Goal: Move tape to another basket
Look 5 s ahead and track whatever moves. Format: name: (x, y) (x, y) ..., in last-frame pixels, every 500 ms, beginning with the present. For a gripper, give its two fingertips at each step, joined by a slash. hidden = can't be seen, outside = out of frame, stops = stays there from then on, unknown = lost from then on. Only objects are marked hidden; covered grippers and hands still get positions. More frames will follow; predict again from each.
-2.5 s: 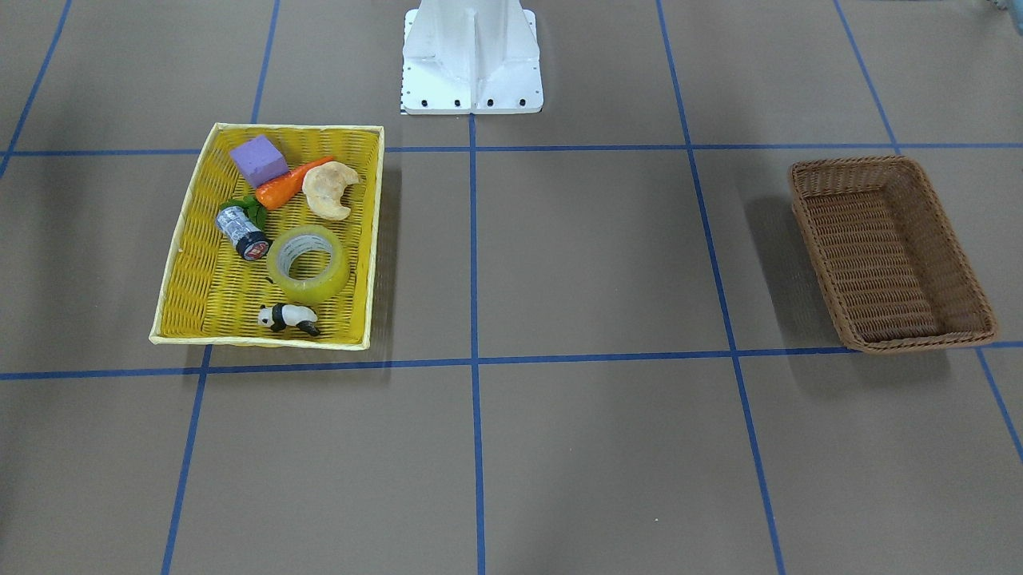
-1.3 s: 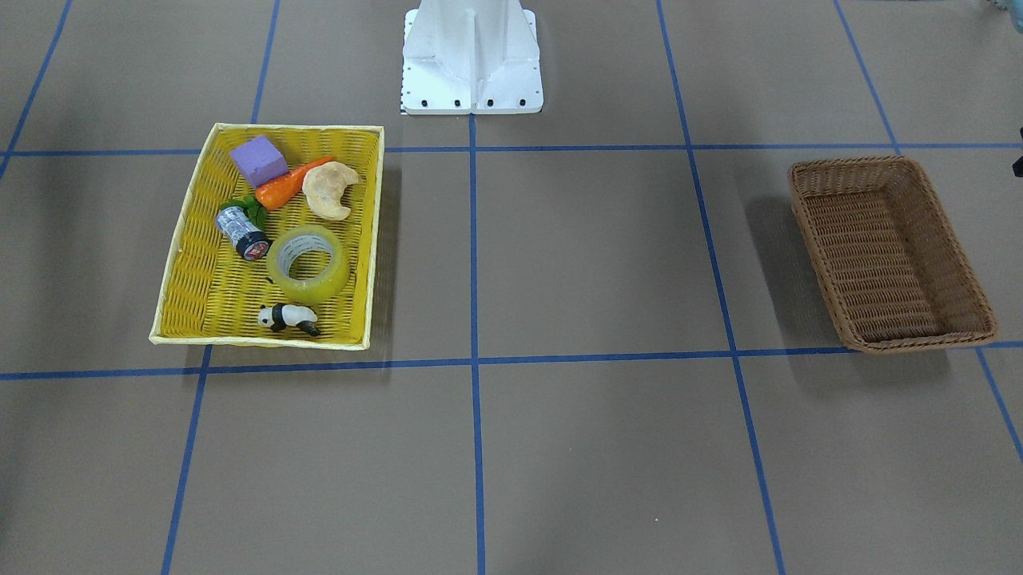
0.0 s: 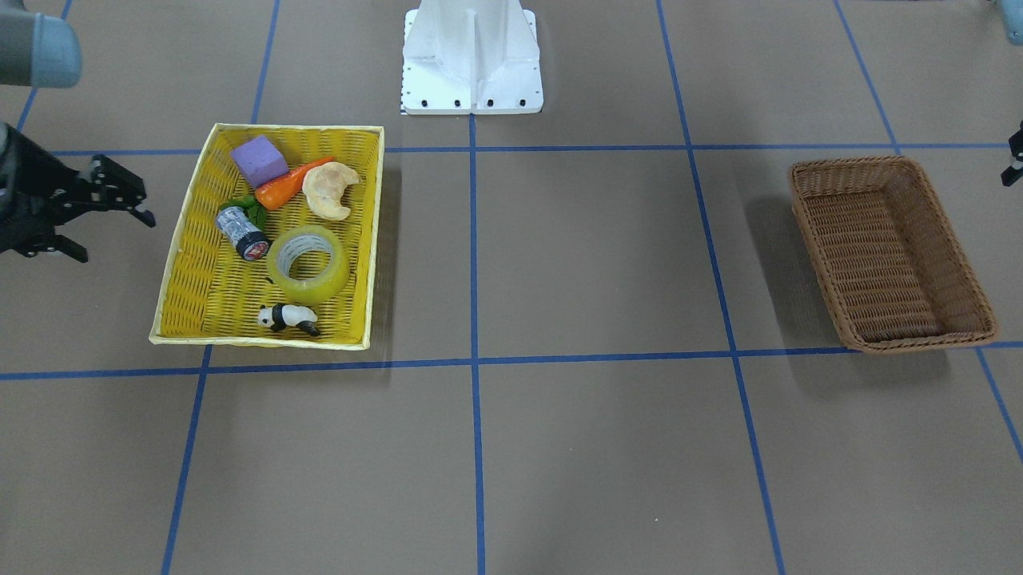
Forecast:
yellow tape roll: (307, 264) (307, 264) (307, 264) (307, 264) (306, 258) (312, 244) (341, 206) (349, 129) (334, 80) (295, 73) (255, 66)
robot's left gripper: outside/(1006, 182) outside/(1005, 183) outside/(1005, 182) outside/(1007, 180) outside/(1007, 180) outside/(1003, 182) (986, 201)/(928, 184) (899, 204)/(848, 187) (846, 204)/(797, 187) (786, 199)/(738, 183) (685, 181)/(636, 163)
robot's right gripper: (151, 225)/(89, 258) (280, 234)/(225, 265) (304, 246)/(251, 274) (305, 265)/(256, 292) (291, 276)/(279, 282) (280, 264)/(268, 271) (331, 213)/(320, 222) (346, 142)/(338, 154) (337, 95)/(333, 111) (300, 90)/(302, 106) (278, 100)/(285, 115)

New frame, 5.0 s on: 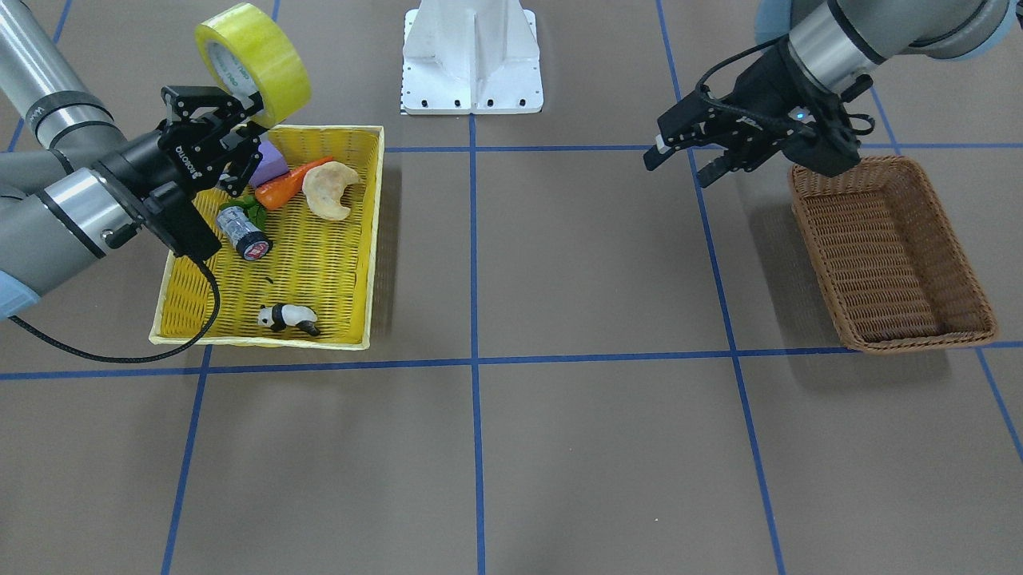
yellow tape roll: (253, 65) (296, 98) (340, 131) (395, 152) (451, 168) (476, 168) (497, 167) (499, 160) (547, 169) (595, 178) (722, 209)
robot's left gripper: (678, 179)/(629, 161) (593, 176)/(549, 145) (547, 189)/(526, 152) (516, 171)/(509, 129) (508, 164)/(504, 120) (501, 162)/(498, 121) (490, 156)/(488, 132) (490, 145)/(489, 134) (511, 147)/(511, 137) (578, 163)/(580, 153) (698, 199)/(697, 190)
robot's right gripper: (281, 103)/(288, 118) (319, 139)/(325, 153) (371, 163)/(376, 174) (430, 179)/(433, 189) (477, 188)/(478, 197) (497, 189)/(497, 197) (504, 184)/(504, 193) (511, 180)/(511, 195) (493, 171)/(494, 207) (429, 171)/(437, 211) (355, 164)/(359, 215)

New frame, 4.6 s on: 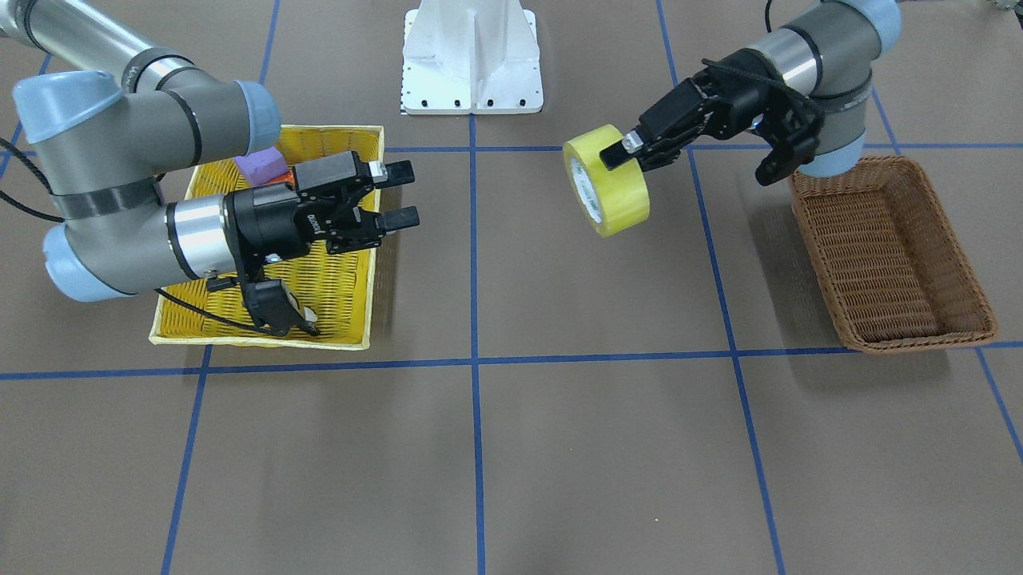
yellow tape roll: (606, 180) (757, 217) (851, 235) (907, 241) (957, 246) (928, 251) (898, 250) (865, 240) (860, 238) stops
robot's left gripper: (603, 171)/(605, 162) (733, 209)/(733, 201) (879, 243)/(874, 239) (928, 246)/(919, 245) (938, 245)/(928, 245) (918, 251)/(909, 252) (869, 257)/(859, 260) (841, 247)/(830, 250) (855, 239)/(821, 249) (889, 212)/(840, 220) (954, 195)/(903, 198)
robot's right gripper: (412, 171)/(419, 214) (334, 164)/(337, 218) (250, 181)/(244, 235) (181, 197)/(161, 246) (105, 211)/(70, 246) (63, 233)/(10, 260) (56, 264)/outside (62, 271)/outside (66, 276)/(3, 296) (67, 276)/(4, 296) (64, 279)/outside

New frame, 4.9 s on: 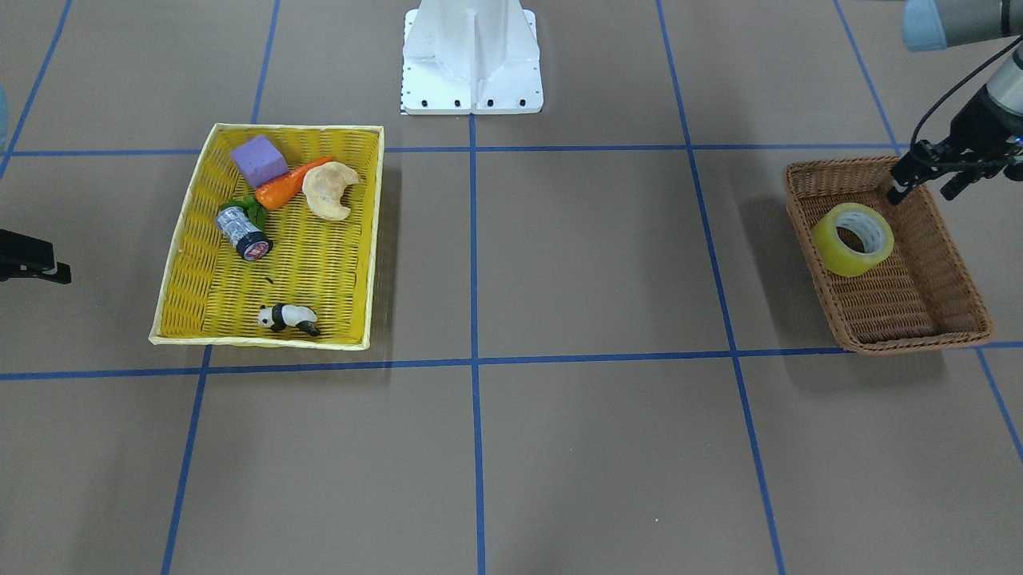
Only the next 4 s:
robot's left gripper: (941, 198)/(890, 202) (993, 191)/(935, 187) (1002, 197)/(941, 192) (1002, 205)/(940, 199) (1001, 218)/(938, 211) (1001, 251)/(937, 245) (1003, 246)/(939, 239) (1002, 237)/(937, 226) (993, 234)/(928, 222)
robot's right gripper: (67, 277)/(2, 298) (46, 294)/outside (20, 273)/outside outside outside outside stops

